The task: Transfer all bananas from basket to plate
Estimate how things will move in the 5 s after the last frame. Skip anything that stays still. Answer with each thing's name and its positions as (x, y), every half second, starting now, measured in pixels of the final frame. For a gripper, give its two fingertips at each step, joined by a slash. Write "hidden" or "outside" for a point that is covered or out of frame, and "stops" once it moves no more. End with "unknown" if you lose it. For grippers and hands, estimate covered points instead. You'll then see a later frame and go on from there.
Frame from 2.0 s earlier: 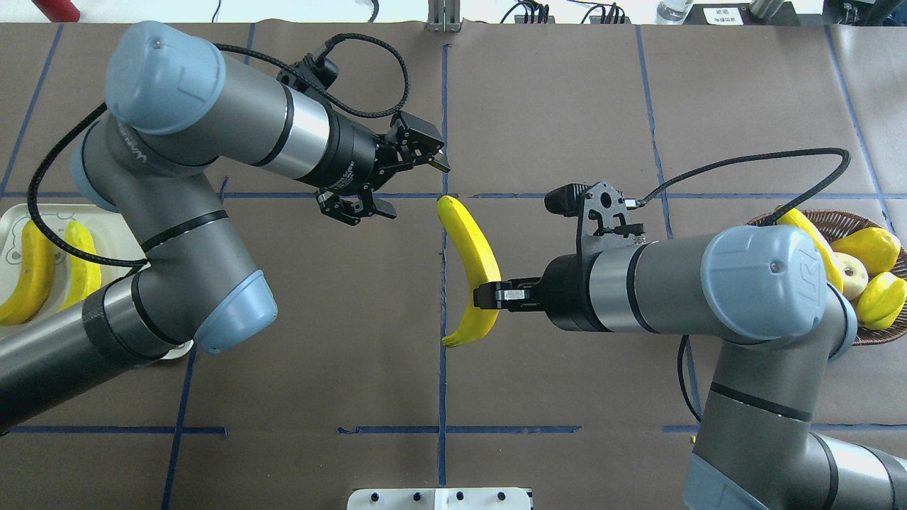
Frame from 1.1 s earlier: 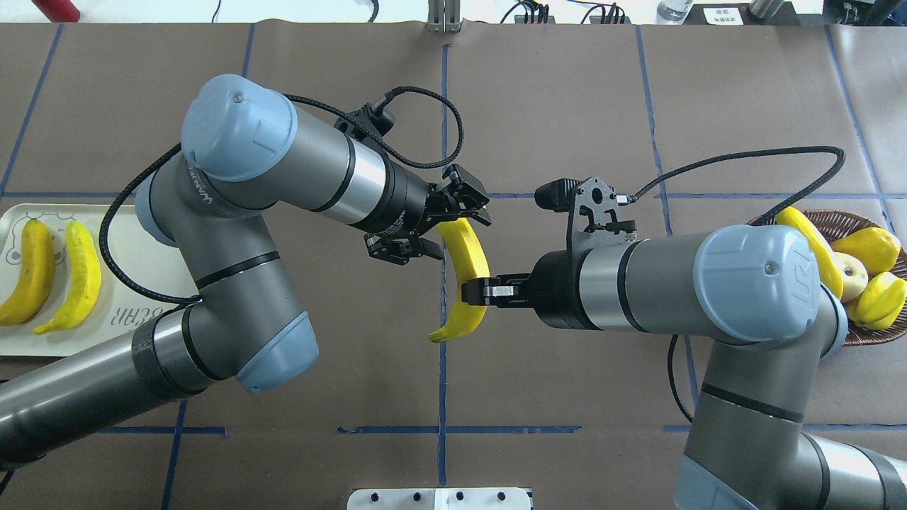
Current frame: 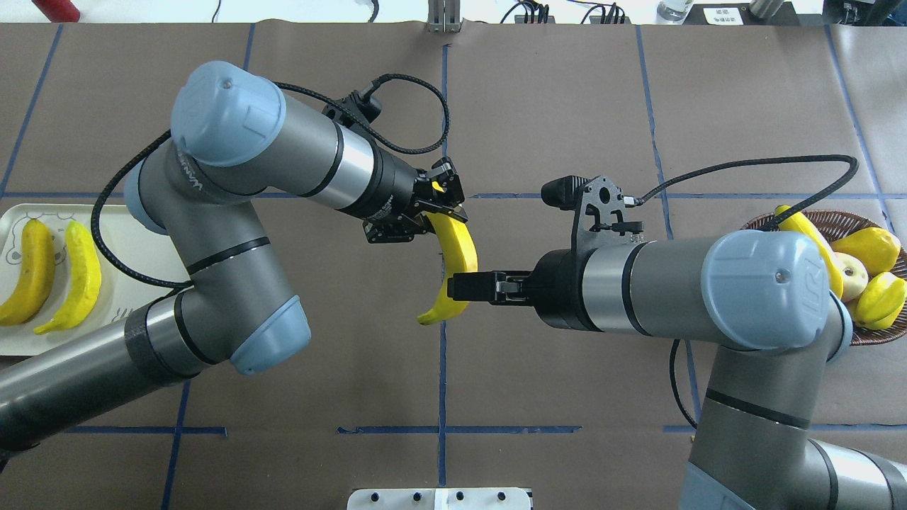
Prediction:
yellow banana: (456, 256) (296, 235) (190, 251) (126, 275) stops
robot's left gripper: (431, 219)/(447, 207) (303, 206)/(319, 198) (153, 243)/(171, 238) (120, 256)/(139, 252) (102, 257)/(140, 248) (108, 245)/(163, 232) (135, 234)/(190, 215) (154, 231)/(208, 210) (165, 233)/(218, 211) stops
robot's right gripper: (453, 287)/(510, 289) (491, 294)/(547, 296) (513, 291)/(569, 294) (517, 287)/(572, 290) (533, 275)/(588, 280) (612, 254)/(665, 262) (753, 273)/(807, 265) (816, 281)/(869, 271) (813, 274)/(865, 267) (810, 272)/(857, 266) (806, 273)/(848, 269)

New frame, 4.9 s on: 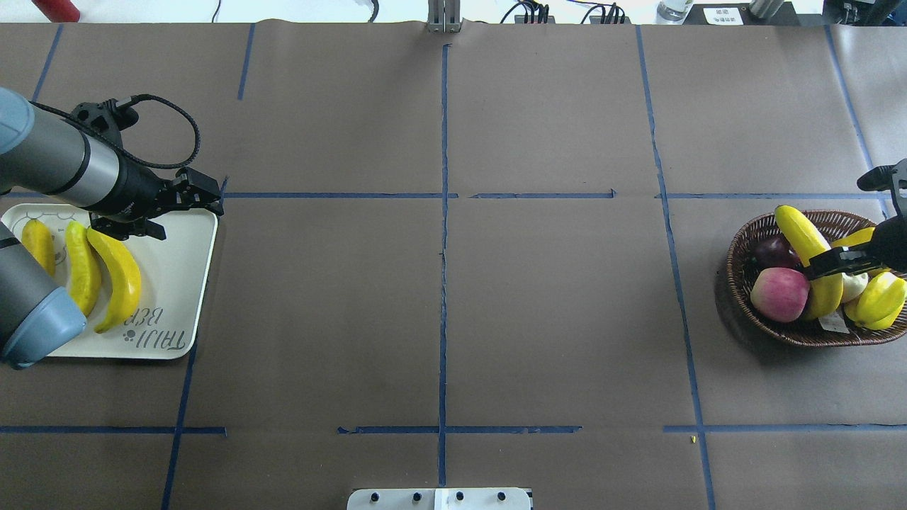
yellow banana: (815, 259) (815, 259) (828, 255) (870, 235) (832, 209) (702, 194) (542, 240) (485, 266) (469, 272) stops
robot's left gripper: (165, 233)/(219, 211) (165, 233)/(219, 211) (168, 232)/(221, 209) (172, 230)/(224, 206) (208, 226)/(256, 200) (278, 219)/(328, 186) (334, 211)/(380, 174) (396, 233)/(446, 197) (433, 243)/(485, 209) (459, 262)/(494, 242) (468, 265)/(490, 252)
robot's right gripper: (808, 274)/(851, 269) (804, 273)/(844, 268) (814, 269)/(836, 266) (858, 251)/(880, 246) (801, 215)/(820, 214) (624, 207)/(644, 212) (495, 267)/(517, 269) (465, 281)/(488, 282) (450, 280)/(474, 281) stops

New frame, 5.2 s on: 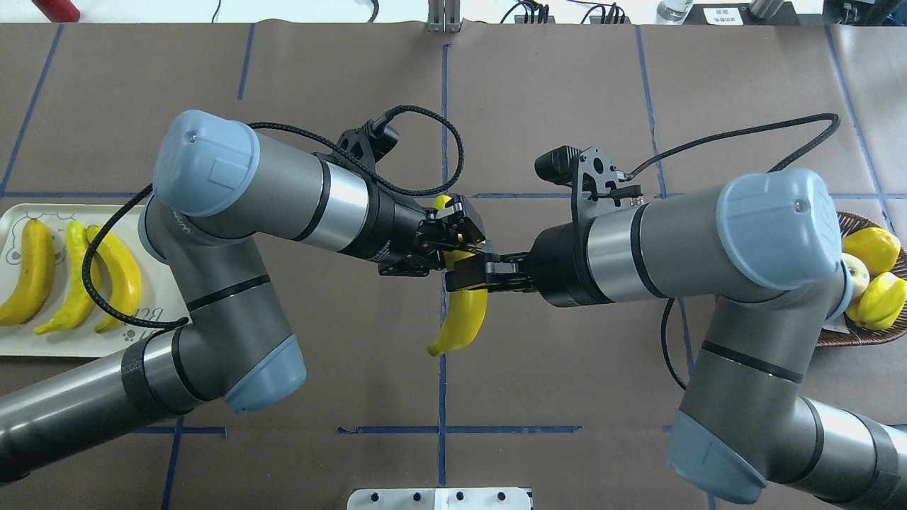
yellow banana: (466, 278) (426, 241) (355, 213) (235, 213) (177, 245) (163, 258) stops
robot's left gripper: (467, 264)/(489, 251) (440, 226)/(460, 214) (333, 197)/(352, 188) (216, 208)/(238, 203) (166, 242)/(188, 236) (150, 255)/(173, 250) (134, 258)/(184, 246) (125, 240)/(182, 228) (84, 210)/(146, 199) (2, 166)/(69, 163) outside
robot's right gripper: (446, 281)/(488, 283) (458, 285)/(515, 286) (499, 299)/(553, 299) (546, 281)/(599, 285) (590, 246)/(641, 256) (633, 213)/(682, 226) (662, 190)/(711, 203) (737, 156)/(786, 161) (892, 152)/outside outside outside

